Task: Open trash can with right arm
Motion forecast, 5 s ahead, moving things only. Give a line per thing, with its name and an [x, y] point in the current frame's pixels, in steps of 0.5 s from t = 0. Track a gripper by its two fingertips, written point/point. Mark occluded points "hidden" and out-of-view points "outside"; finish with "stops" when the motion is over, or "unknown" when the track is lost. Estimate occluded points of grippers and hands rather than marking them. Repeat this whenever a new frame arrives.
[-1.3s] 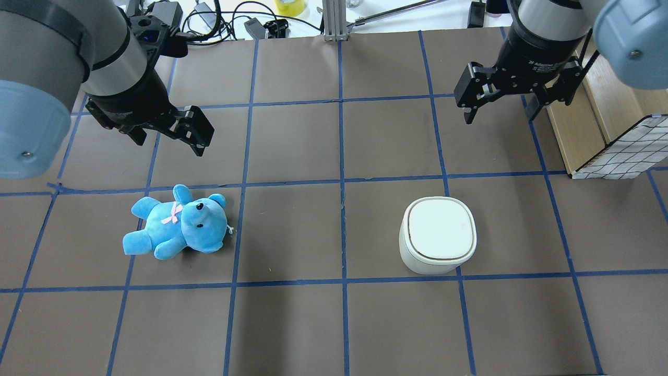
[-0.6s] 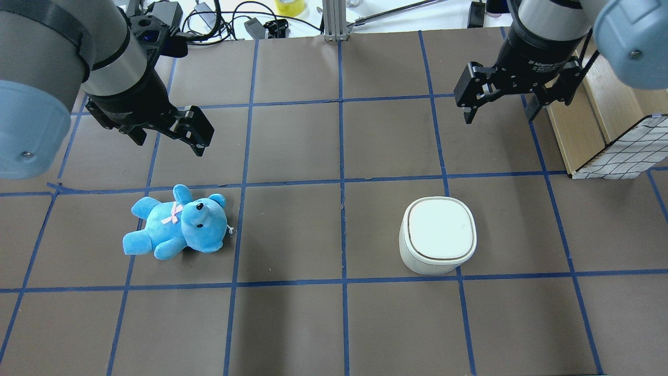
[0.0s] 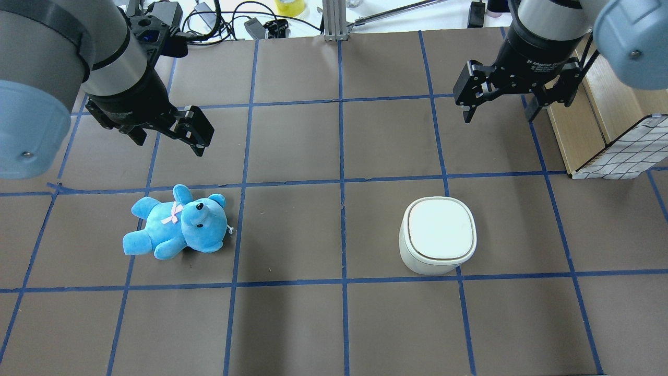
robot's right gripper: [469, 118]/[527, 118] [469, 117]/[527, 116] [469, 118]/[527, 117] [468, 119]/[526, 121] [466, 121]/[523, 124] [466, 123]/[521, 125] [466, 123]/[521, 125] [468, 131]/[514, 133] [484, 158]/[485, 158] [473, 192]/[473, 192] [468, 211]/[468, 211]

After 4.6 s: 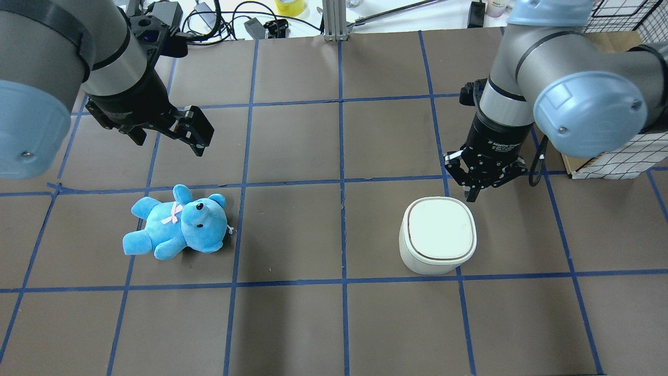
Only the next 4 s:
robot's right gripper: [470, 198]/[471, 198] [467, 214]/[468, 214] [466, 223]/[466, 223] [464, 228]/[464, 228] [464, 228]/[464, 228] [470, 207]/[470, 207] [469, 144]/[503, 146] [474, 108]/[533, 110] [469, 105]/[528, 108]

